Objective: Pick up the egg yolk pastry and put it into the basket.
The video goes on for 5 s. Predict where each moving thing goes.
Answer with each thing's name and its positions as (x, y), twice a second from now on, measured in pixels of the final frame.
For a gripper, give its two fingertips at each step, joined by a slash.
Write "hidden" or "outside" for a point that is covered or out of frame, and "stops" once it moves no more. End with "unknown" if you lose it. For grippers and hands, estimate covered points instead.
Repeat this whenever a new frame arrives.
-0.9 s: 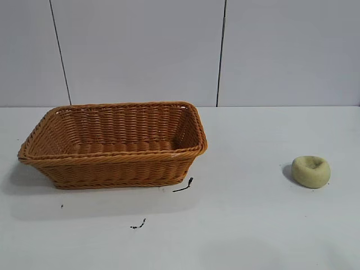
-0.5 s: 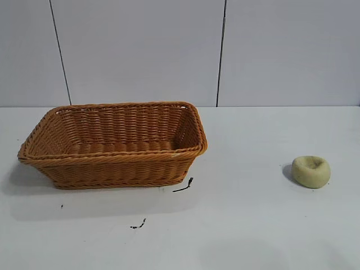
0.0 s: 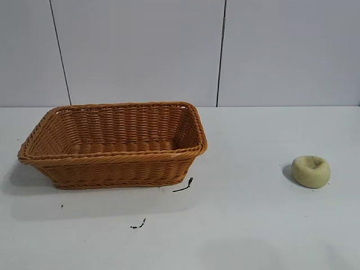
pale yellow egg yolk pastry: (310, 172) (310, 172) (310, 172) (310, 172) (311, 169) (312, 157) (313, 145) (300, 93) (241, 55) (157, 92) (137, 128)
robot's right gripper: outside outside (350, 82)/outside (290, 121)/(323, 120) (281, 156)/(311, 153) (288, 164)/(307, 163) (299, 157)/(299, 157) (299, 81)/(299, 81) (246, 34)/(246, 34) (136, 77)/(136, 77) (130, 125)/(130, 125)

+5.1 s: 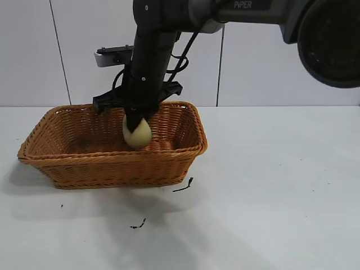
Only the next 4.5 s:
pale yellow egg yolk pastry: (137, 132) (130, 144) (128, 147) stops
robot's right gripper: (128, 125)/(128, 125) (107, 128)/(134, 121) (117, 77)/(146, 68) (195, 40)/(222, 36) (288, 37)/(318, 36) outside outside outside stops

